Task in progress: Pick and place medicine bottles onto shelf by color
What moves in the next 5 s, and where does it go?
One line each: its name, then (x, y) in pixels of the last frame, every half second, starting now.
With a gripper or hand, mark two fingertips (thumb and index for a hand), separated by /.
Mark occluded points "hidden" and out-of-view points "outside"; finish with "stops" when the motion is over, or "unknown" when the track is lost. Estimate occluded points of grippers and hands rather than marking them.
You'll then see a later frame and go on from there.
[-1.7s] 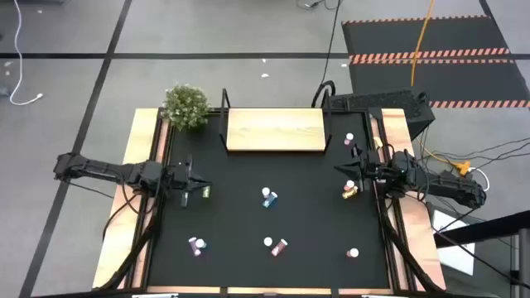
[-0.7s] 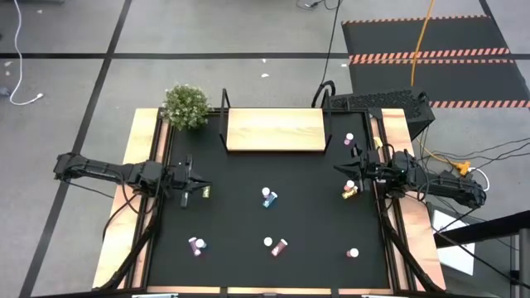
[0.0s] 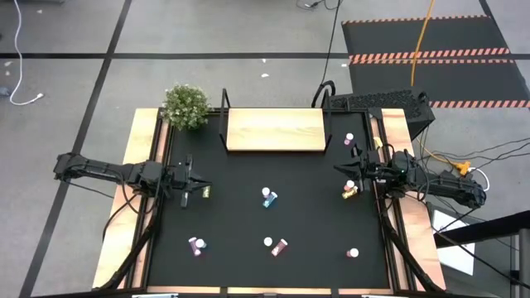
left gripper: (213, 183)/(213, 184) (213, 183)/(213, 184) (213, 182)/(213, 184) (207, 169)/(207, 170) (191, 154)/(192, 156) (190, 153)/(190, 155) (197, 157)/(197, 160) (199, 163)/(200, 168) (200, 170)/(202, 177) (201, 176)/(204, 185) (199, 176)/(204, 185)
right gripper: (334, 166)/(334, 168) (338, 153)/(338, 155) (343, 140)/(342, 142) (336, 139)/(336, 140) (335, 138)/(335, 140) (324, 145)/(324, 147) (306, 155)/(306, 159) (305, 149)/(304, 154) (304, 143)/(303, 150) (304, 137)/(301, 146) (303, 137)/(301, 146)

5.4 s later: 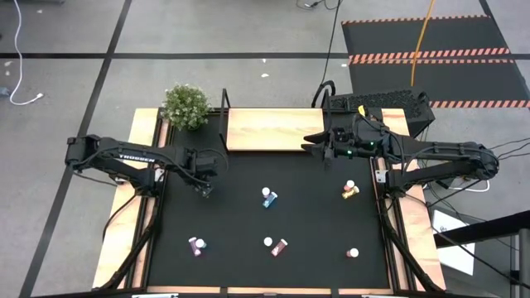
left gripper: (198, 176)/(203, 185) (197, 176)/(202, 185) (197, 176)/(202, 185) (197, 177)/(201, 185) (197, 177)/(201, 184) (197, 177)/(200, 184) (200, 172)/(203, 178) (206, 158)/(209, 164) (225, 127)/(229, 134) (241, 101)/(246, 106) (240, 97)/(245, 103)
right gripper: (303, 137)/(301, 146) (303, 137)/(301, 146) (303, 137)/(301, 146) (303, 137)/(301, 146) (303, 138)/(301, 145) (303, 138)/(301, 145) (306, 138)/(304, 145) (314, 138)/(312, 145) (320, 140)/(319, 148) (322, 140)/(319, 147) (318, 135)/(314, 141)

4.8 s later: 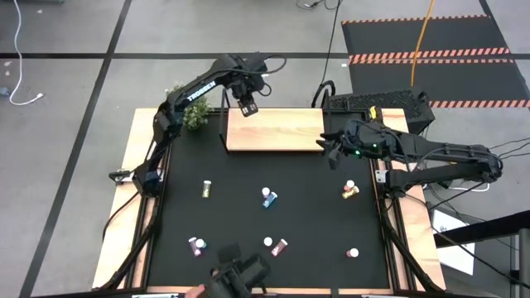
left gripper: (241, 98)/(246, 103) (239, 97)/(244, 103) (240, 101)/(245, 106) (241, 104)/(246, 110) (240, 104)/(248, 112) (237, 101)/(248, 111) (236, 99)/(246, 111) (233, 135)/(238, 149) (222, 160)/(224, 174) (205, 175)/(208, 189) (203, 180)/(209, 190)
right gripper: (320, 135)/(316, 142) (315, 135)/(311, 141) (314, 135)/(310, 141) (314, 135)/(310, 141) (314, 135)/(310, 142) (313, 135)/(309, 141) (303, 142)/(302, 149) (304, 166)/(304, 171) (297, 176)/(297, 179) (282, 175)/(282, 178) (278, 182)/(278, 184)
human hand: (210, 293)/(204, 286) (212, 289)/(206, 278) (216, 287)/(211, 274) (220, 284)/(216, 270) (220, 284)/(216, 268) (215, 286)/(209, 270) outside outside outside outside outside

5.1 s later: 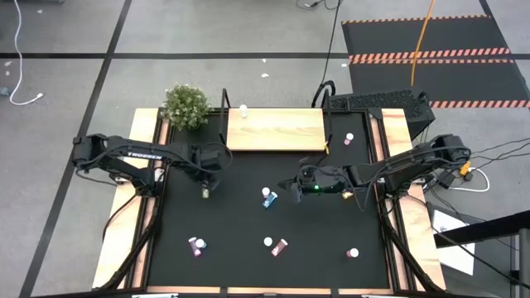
white-capped yellow-green bottle: (206, 189) (203, 191) (200, 192) (202, 192) (203, 193) (204, 193) (230, 195) (265, 171) (271, 153) stops
left gripper: (203, 181)/(210, 190) (202, 184)/(210, 192) (200, 185)/(207, 193) (198, 185)/(207, 190) (197, 186)/(207, 186) (200, 187)/(207, 187) (227, 190)/(234, 191) (264, 158)/(264, 166) (272, 141)/(272, 150) stops
right gripper: (277, 184)/(277, 185) (277, 183)/(277, 185) (277, 179)/(277, 180) (277, 182)/(277, 184) (277, 185)/(277, 188) (276, 185)/(276, 188) (274, 190)/(276, 195) (283, 175)/(283, 186) (285, 158)/(287, 171) (272, 152)/(270, 167) (271, 154)/(268, 166)

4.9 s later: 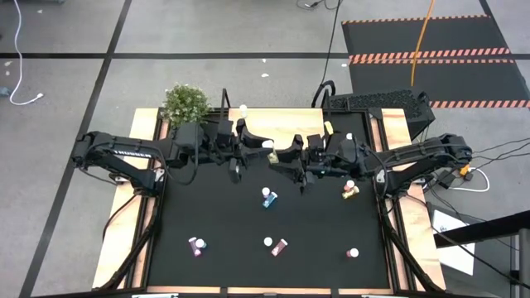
white-capped yellow-green bottle: (271, 152) (270, 154) (269, 158) (269, 162) (270, 166) (271, 167) (271, 166) (271, 166) (271, 164) (272, 163) (264, 131)
left gripper: (272, 140)/(272, 150) (271, 141)/(271, 153) (266, 142)/(265, 159) (263, 144)/(261, 164) (265, 151)/(262, 170) (266, 154)/(262, 171) (268, 157)/(263, 170) (269, 158)/(264, 168) (269, 156)/(264, 165) (270, 155)/(265, 164) (265, 123)/(260, 132)
right gripper: (271, 153)/(268, 166) (269, 156)/(268, 165) (270, 158)/(269, 167) (272, 162)/(270, 171) (274, 166)/(271, 175) (274, 166)/(271, 175) (274, 166)/(271, 175) (274, 166)/(271, 175) (274, 164)/(272, 174) (275, 163)/(272, 173) (292, 151)/(288, 164)

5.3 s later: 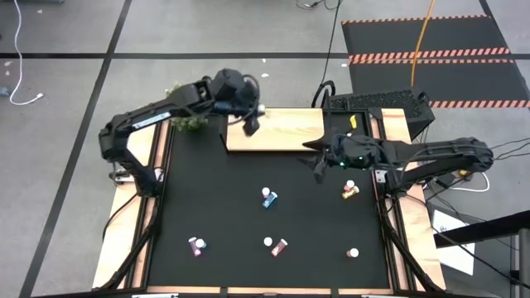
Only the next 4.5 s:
right gripper: (302, 144)/(298, 159) (308, 135)/(302, 146) (312, 123)/(302, 132) (312, 121)/(303, 130) (312, 121)/(303, 130) (312, 122)/(303, 131) (312, 122)/(303, 131) (311, 123)/(302, 132) (314, 128)/(305, 137) (318, 149)/(311, 158)
human hand: outside (231, 291)/(228, 280) (229, 281)/(228, 266) (229, 281)/(228, 267) (229, 281)/(228, 268) (229, 282)/(229, 269) (229, 282)/(230, 268) (230, 281)/(231, 265) (231, 286)/(230, 272) (231, 295)/(229, 286)

